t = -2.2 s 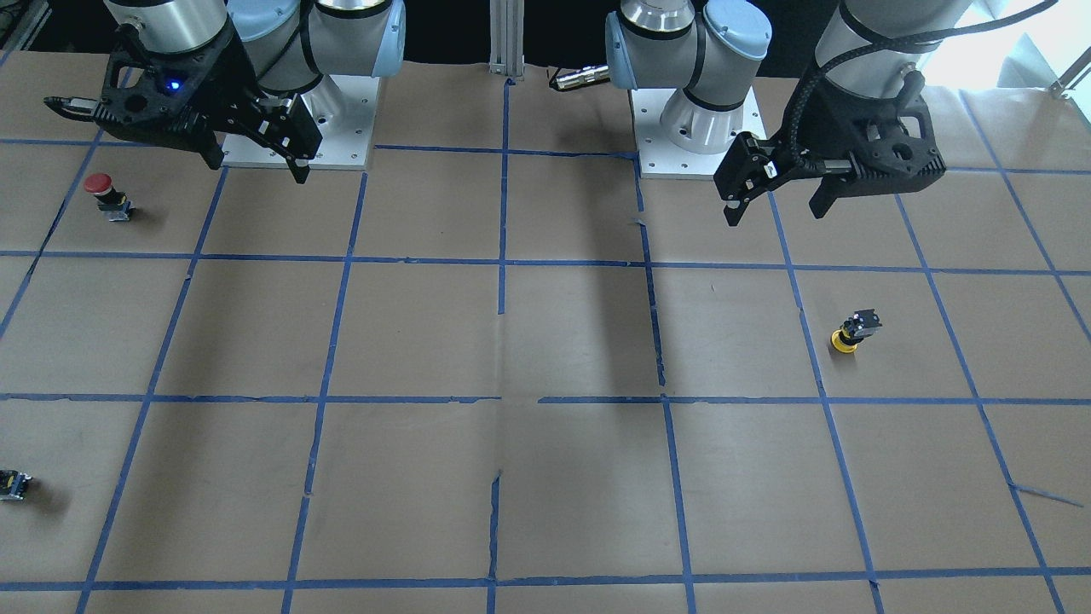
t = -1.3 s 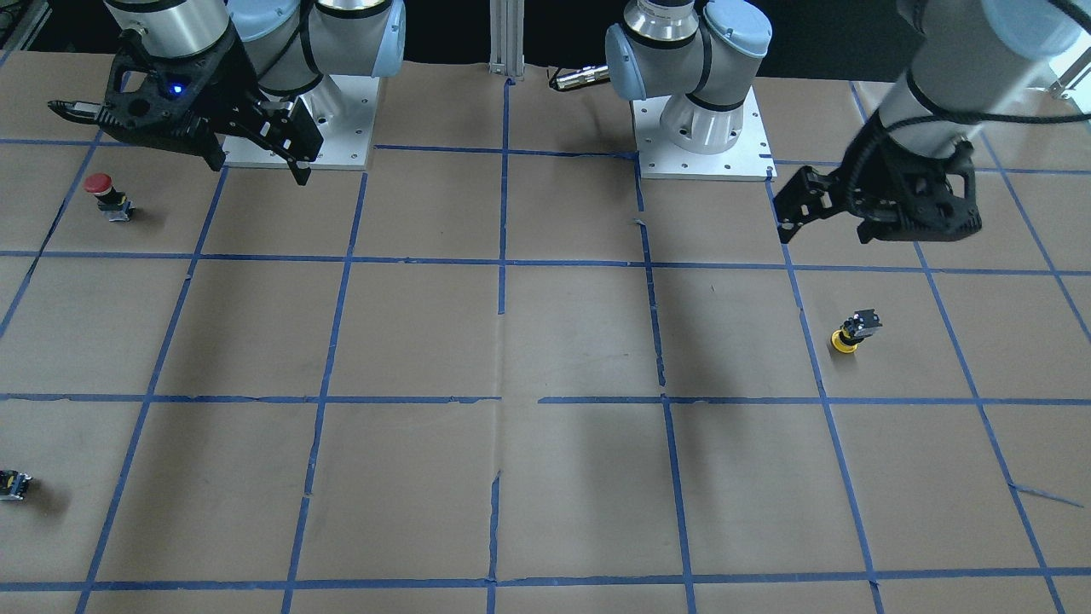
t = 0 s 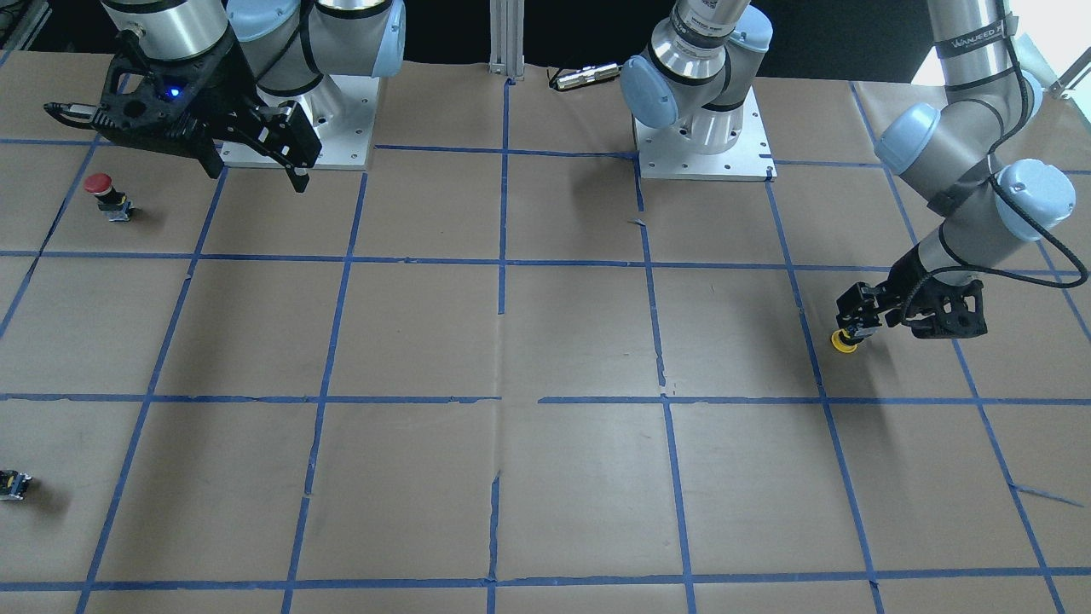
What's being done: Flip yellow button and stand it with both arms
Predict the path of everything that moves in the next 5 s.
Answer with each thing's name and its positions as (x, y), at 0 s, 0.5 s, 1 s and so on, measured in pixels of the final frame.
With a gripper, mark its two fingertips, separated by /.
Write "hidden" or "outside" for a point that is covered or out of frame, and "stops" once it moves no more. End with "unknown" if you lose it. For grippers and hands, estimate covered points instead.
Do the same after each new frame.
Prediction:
yellow push button: (856, 331) (863, 335) (851, 333) (786, 312) (682, 264) (577, 215) (482, 172) stops
robot's left gripper: (886, 321)/(839, 323) (874, 326)/(851, 327) (869, 327)/(847, 324) (757, 308)/(740, 296) (598, 264)/(588, 242) (506, 197)/(506, 166) (488, 182)/(489, 151) stops
robot's right gripper: (299, 185)/(222, 172) (301, 186)/(224, 173) (284, 194)/(211, 174) (274, 209)/(205, 187) (327, 224)/(275, 199) (377, 229)/(352, 197) (405, 206)/(393, 170) (438, 204)/(423, 166) (464, 192)/(445, 156) (470, 188)/(452, 154) (463, 179)/(444, 147)

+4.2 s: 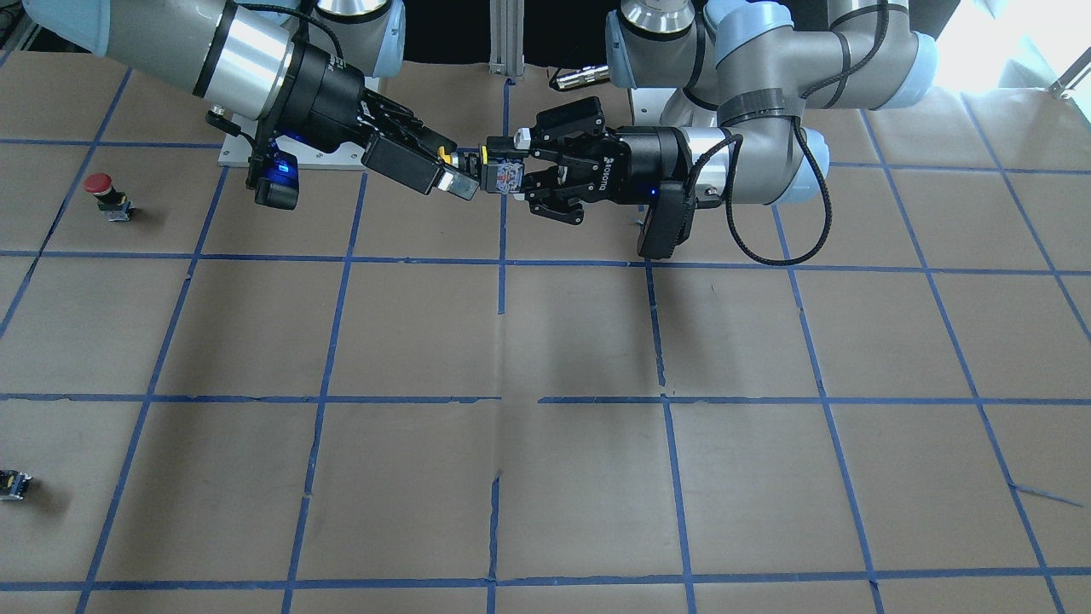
yellow push button: (481, 171) (481, 169) (481, 166) (479, 163) (468, 164) (441, 173) (413, 183) (348, 209) (250, 248) (181, 276) (117, 302)
robot's left gripper: (485, 179)/(487, 148) (485, 176)/(487, 145) (485, 173)/(487, 141) (485, 171)/(487, 139) (485, 171)/(487, 139) (490, 183)/(493, 127) (505, 195)/(503, 123) (534, 234)/(508, 177) (613, 276)/(562, 243) (727, 275)/(655, 264) (779, 240)/(699, 236)
robot's right gripper: (471, 188)/(451, 153) (465, 187)/(447, 154) (463, 173)/(445, 142) (468, 166)/(452, 140) (471, 163)/(461, 147) (468, 164)/(459, 149) (433, 177)/(427, 162) (319, 223)/(312, 212) (245, 250)/(220, 248) (172, 285)/(141, 296) (91, 298)/(63, 319)

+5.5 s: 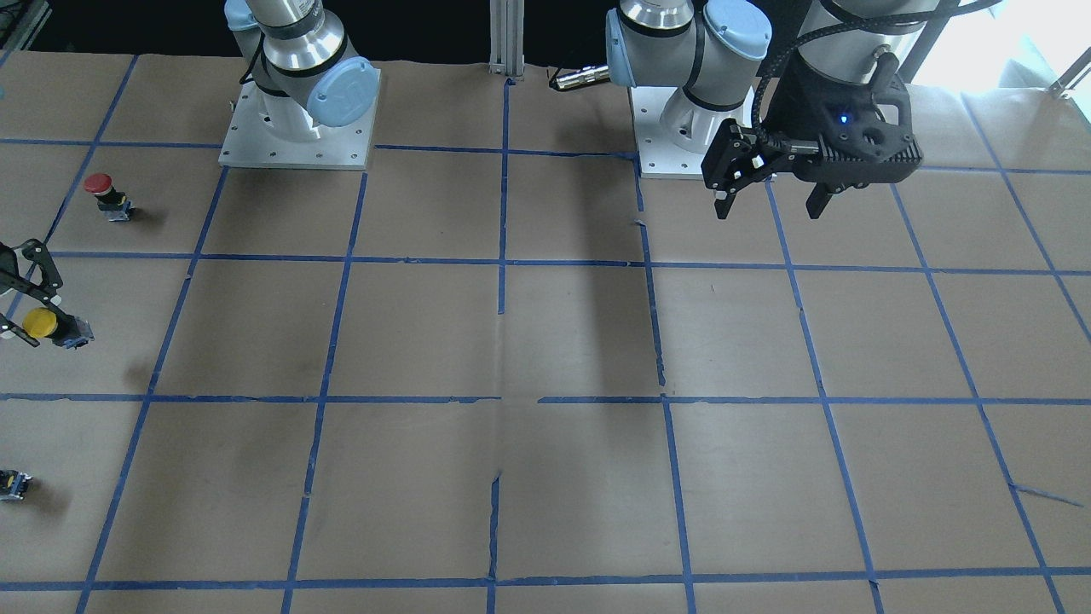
robot's right gripper: (66, 318)/(38, 338) (64, 320)/(35, 339) (71, 320)/(45, 339) (74, 321)/(49, 340) (75, 317)/(41, 342) (74, 301)/(12, 342) (32, 303)/outside (51, 279)/outside (154, 244)/(81, 230) (282, 181)/(207, 166) (302, 158)/(228, 144)

